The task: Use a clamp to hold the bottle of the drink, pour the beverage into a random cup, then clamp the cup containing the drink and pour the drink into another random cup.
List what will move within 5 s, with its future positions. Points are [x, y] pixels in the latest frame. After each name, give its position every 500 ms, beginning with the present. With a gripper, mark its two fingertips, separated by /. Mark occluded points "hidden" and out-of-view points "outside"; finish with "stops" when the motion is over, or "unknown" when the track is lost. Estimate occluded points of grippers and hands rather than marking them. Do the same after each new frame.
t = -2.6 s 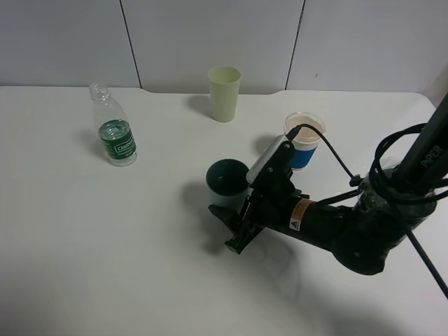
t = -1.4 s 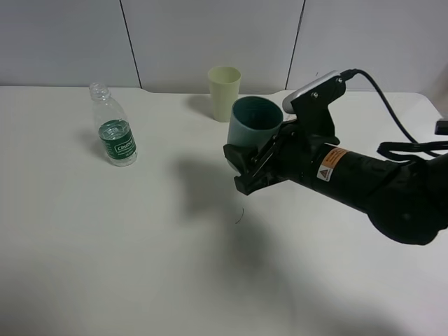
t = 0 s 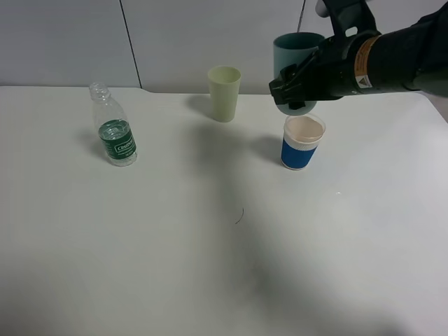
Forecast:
teal plastic cup: [297, 73] [332, 69] [347, 74] [359, 81] [359, 90] [349, 95] [345, 92] [342, 91] [343, 90] [347, 89] [350, 88]
black robot gripper: [281, 72]/[313, 69] [310, 69]/[344, 67] [323, 77]/[356, 73] [333, 86]/[366, 80] [333, 98]/[366, 90] [324, 104]/[358, 95] [322, 104]/[354, 91] [324, 109]/[353, 89] [327, 111]/[353, 88] [334, 111]/[356, 87] [338, 112]/[358, 85]

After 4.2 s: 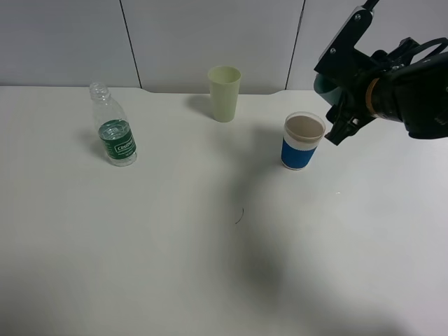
teal plastic cup: [344, 90] [348, 89] [351, 87] [352, 86] [353, 85] [355, 83] [357, 81] [360, 82] [362, 84] stops
black robot gripper: [329, 111]/[354, 87] [336, 111]/[357, 86] [339, 112]/[359, 85] [344, 112]/[360, 83] [348, 111]/[362, 80] [351, 111]/[363, 78] [355, 110]/[365, 76] [361, 111]/[366, 74] [366, 112]/[367, 74] stops

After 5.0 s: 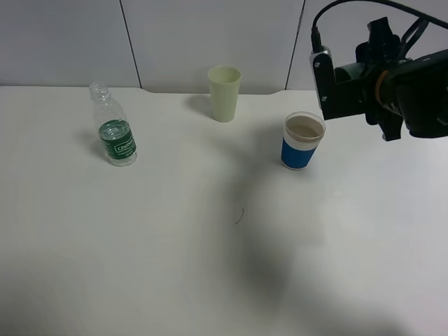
teal plastic cup: [363, 85] [349, 77] [308, 76] [244, 81] [230, 107] [213, 150] [208, 168] [204, 185] [198, 192] [197, 193] [199, 196]
black robot gripper: [370, 113]/[368, 74] [333, 97]/[357, 75] [285, 87]/[320, 76] [218, 101]/[254, 83] [200, 129]/[242, 112] [192, 171]/[223, 150] [190, 189]/[218, 168] [188, 207]/[213, 185] [182, 213]/[209, 191] [179, 213]/[207, 192] [176, 218]/[211, 184]

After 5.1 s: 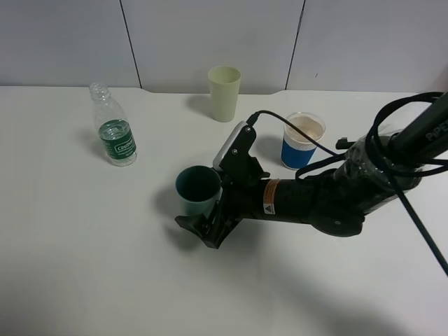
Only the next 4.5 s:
black robot gripper: [175, 219]/[212, 183] [196, 172]/[241, 133] [236, 104]/[295, 74] [388, 73]/[430, 51] outside outside outside outside outside outside

